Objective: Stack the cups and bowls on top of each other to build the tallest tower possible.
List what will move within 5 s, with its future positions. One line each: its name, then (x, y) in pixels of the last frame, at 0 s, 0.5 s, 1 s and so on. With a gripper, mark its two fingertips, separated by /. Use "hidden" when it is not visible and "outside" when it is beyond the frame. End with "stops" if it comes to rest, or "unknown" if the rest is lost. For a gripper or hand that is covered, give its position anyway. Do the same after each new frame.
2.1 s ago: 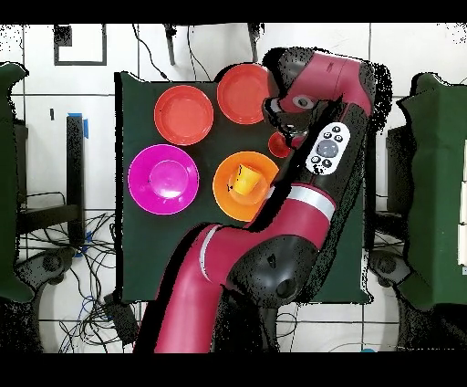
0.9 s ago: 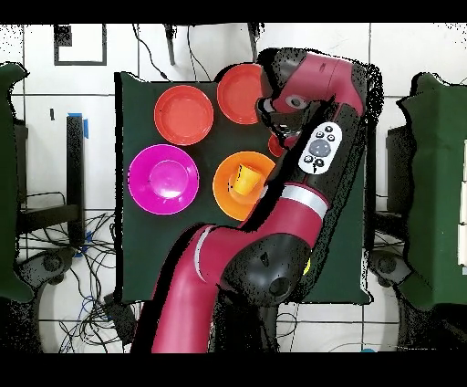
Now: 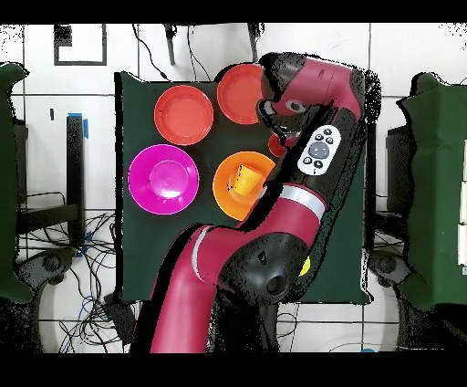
red cup: (280, 145) (280, 145) (280, 145) (280, 145) (280, 145) (280, 145) (281, 145) (284, 146) (287, 146) (292, 147) (299, 148)
gripper: (289, 149)/(289, 149) (290, 148)/(290, 148) (289, 143)/(292, 151) (289, 141)/(293, 152) (290, 141)/(293, 152) (289, 143)/(292, 154) (288, 151)/(291, 162) (291, 156)/(292, 158) (295, 156)/(296, 158) (299, 156)/(299, 157) (309, 160)/(309, 160)

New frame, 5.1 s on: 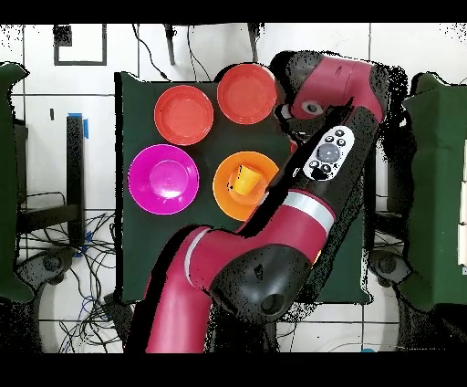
red cup: (301, 148) (306, 161) (305, 191) (306, 215) (308, 228) (303, 235) (306, 236) (307, 240) (307, 241) (304, 243) (303, 246)
gripper: (312, 160)/(312, 160) (317, 170)/(317, 170) (315, 198)/(315, 198) (318, 220)/(318, 220) (321, 232)/(321, 232) (315, 240)/(315, 240) (318, 241)/(318, 241) (319, 244)/(319, 244) (320, 245)/(320, 245) (316, 247)/(316, 247) (313, 250)/(313, 250)

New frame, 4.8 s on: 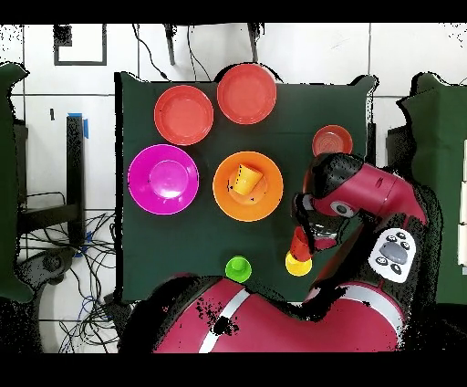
red cup: (302, 244) (303, 249) (307, 252) (310, 253) (312, 255) (313, 256) (311, 255) (311, 254) (311, 251) (311, 248) (311, 247)
gripper: (314, 248)/(314, 248) (313, 253)/(313, 253) (318, 256)/(318, 256) (321, 255)/(321, 255) (323, 258)/(323, 258) (324, 259)/(324, 259) (322, 258)/(322, 258) (321, 257)/(321, 257) (320, 256)/(320, 256) (322, 250)/(322, 250) (322, 248)/(322, 248)

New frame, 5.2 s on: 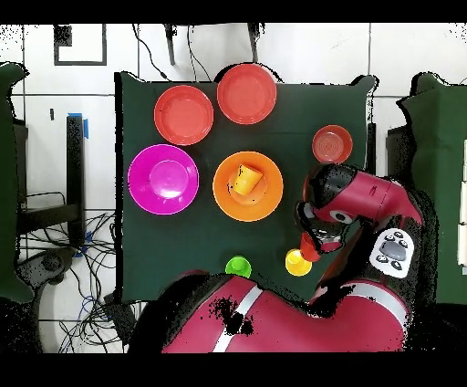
red cup: (311, 247) (311, 247) (307, 246) (301, 246) (301, 246) (301, 247) (300, 249) (299, 252) stops
gripper: (322, 248)/(322, 248) (322, 248)/(322, 248) (318, 247)/(318, 247) (311, 248)/(311, 248) (310, 248)/(310, 248) (310, 249)/(310, 249) (310, 250)/(310, 250) (308, 255)/(308, 255) stops

